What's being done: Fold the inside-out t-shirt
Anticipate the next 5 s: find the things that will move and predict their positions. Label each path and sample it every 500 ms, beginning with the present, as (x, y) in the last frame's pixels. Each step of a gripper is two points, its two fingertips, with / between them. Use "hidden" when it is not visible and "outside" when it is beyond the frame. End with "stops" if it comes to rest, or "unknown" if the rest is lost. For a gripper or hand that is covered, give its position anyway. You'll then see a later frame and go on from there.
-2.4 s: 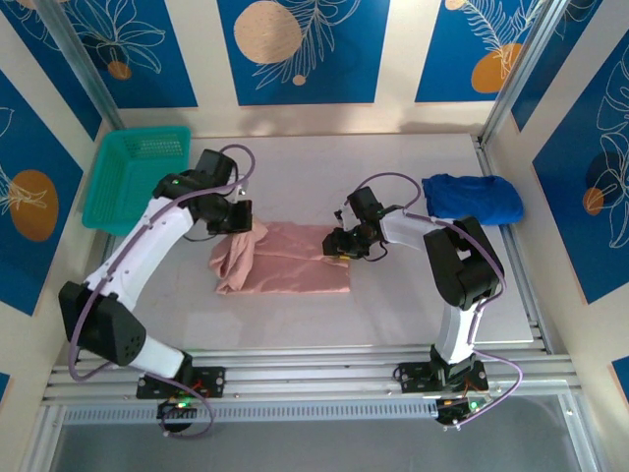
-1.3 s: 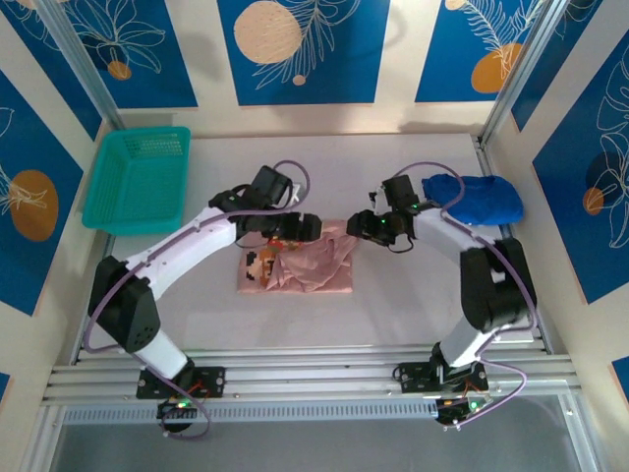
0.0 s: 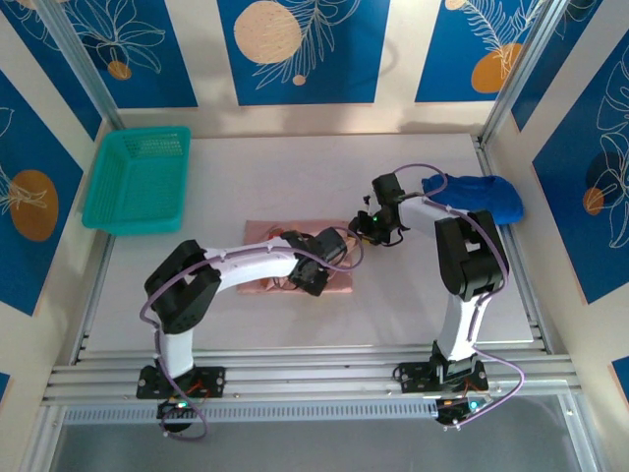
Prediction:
pink t-shirt: (299, 257) (299, 257) (300, 256) (301, 256) (303, 256) (305, 256) (307, 257) (309, 257) (314, 259) (320, 260) (324, 260)
robot's left gripper: (309, 278)/(317, 283) (318, 281)/(318, 281) (342, 275)/(342, 275) (362, 271)/(374, 277) (292, 248)/(309, 250) (261, 276)/(278, 276) (282, 243)/(302, 245) (284, 233)/(302, 234) (284, 269)/(302, 269) (275, 221)/(292, 217) (294, 225)/(309, 221)
robot's right gripper: (357, 233)/(366, 236) (360, 226)/(361, 226) (356, 211)/(356, 211) (352, 209)/(361, 211) (357, 229)/(367, 232) (344, 283)/(350, 284) (344, 253)/(353, 256) (346, 267)/(352, 269) (354, 228)/(362, 231) (357, 208)/(370, 211) (344, 219)/(353, 222)

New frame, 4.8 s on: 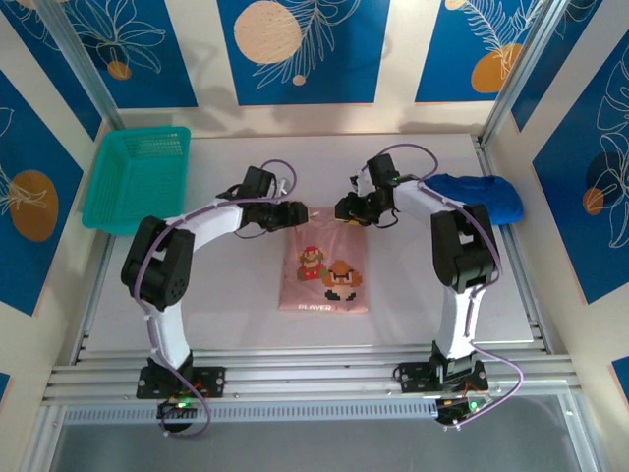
pink t-shirt: (323, 261) (324, 260) (324, 260) (324, 260) (324, 258) (324, 257) (323, 233) (319, 175) (316, 144) (318, 221) (321, 225)
robot's left gripper: (292, 221)/(308, 217) (285, 230)/(301, 227) (278, 212)/(299, 210) (284, 217)/(305, 215) (293, 218)/(307, 216) (301, 218)/(303, 218) (300, 216)/(300, 216) (294, 165)/(294, 165) (287, 124)/(287, 124) (298, 214)/(298, 214) (291, 217)/(291, 217)
robot's right gripper: (342, 215)/(352, 217) (353, 215)/(362, 218) (362, 203)/(381, 210) (355, 213)/(374, 219) (347, 215)/(361, 220) (348, 216)/(353, 219) (352, 212)/(354, 213) (352, 161)/(354, 161) (350, 116)/(352, 116) (351, 206)/(353, 207) (349, 202)/(351, 203)

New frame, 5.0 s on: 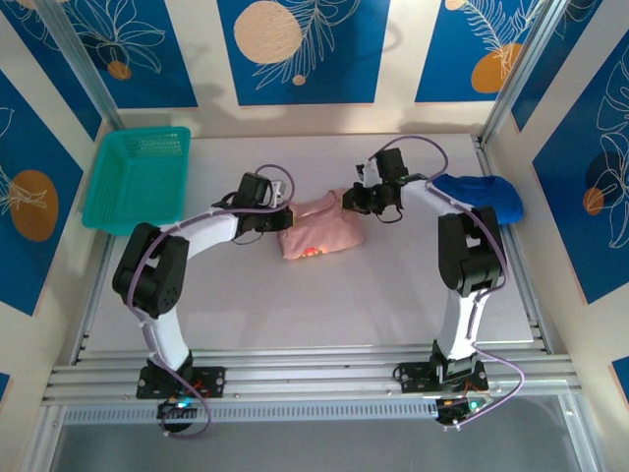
pink t-shirt: (321, 225) (319, 222) (317, 219) (316, 219) (313, 218) (331, 212) (393, 188) (422, 170) (442, 179) (462, 195) (467, 196)
robot's left gripper: (291, 217)/(291, 217) (279, 213)/(288, 213) (268, 205)/(286, 203) (282, 215)/(299, 213) (277, 206)/(295, 204) (235, 198)/(260, 195) (236, 213)/(262, 211) (241, 215)/(267, 213) (244, 216)/(270, 215) stops
robot's right gripper: (349, 202)/(351, 203) (344, 196)/(354, 199) (350, 192)/(368, 197) (338, 209)/(356, 215) (334, 212)/(342, 215) (353, 209)/(354, 209) (417, 173)/(418, 173) (442, 149)/(444, 149) (473, 157)/(475, 157) (494, 183)/(498, 182) (495, 180)/(520, 173)

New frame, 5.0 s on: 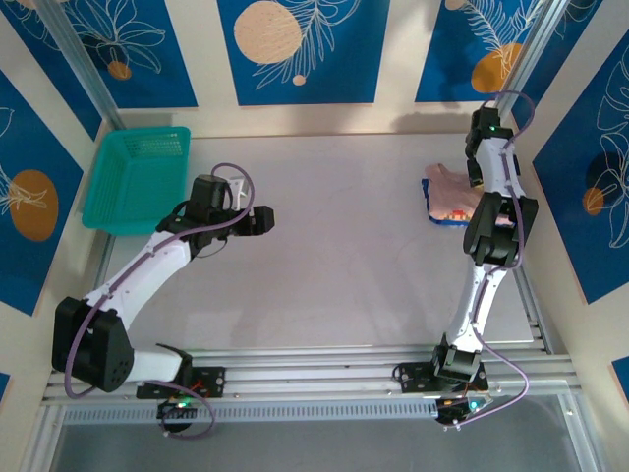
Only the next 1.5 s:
robot's left gripper: (247, 216)/(272, 215) (234, 210)/(264, 208) (178, 232)/(215, 228) (181, 226)/(216, 225)
robot's right gripper: (495, 180)/(520, 174) (429, 149)/(465, 145) (390, 213)/(425, 211) (404, 204)/(439, 205)

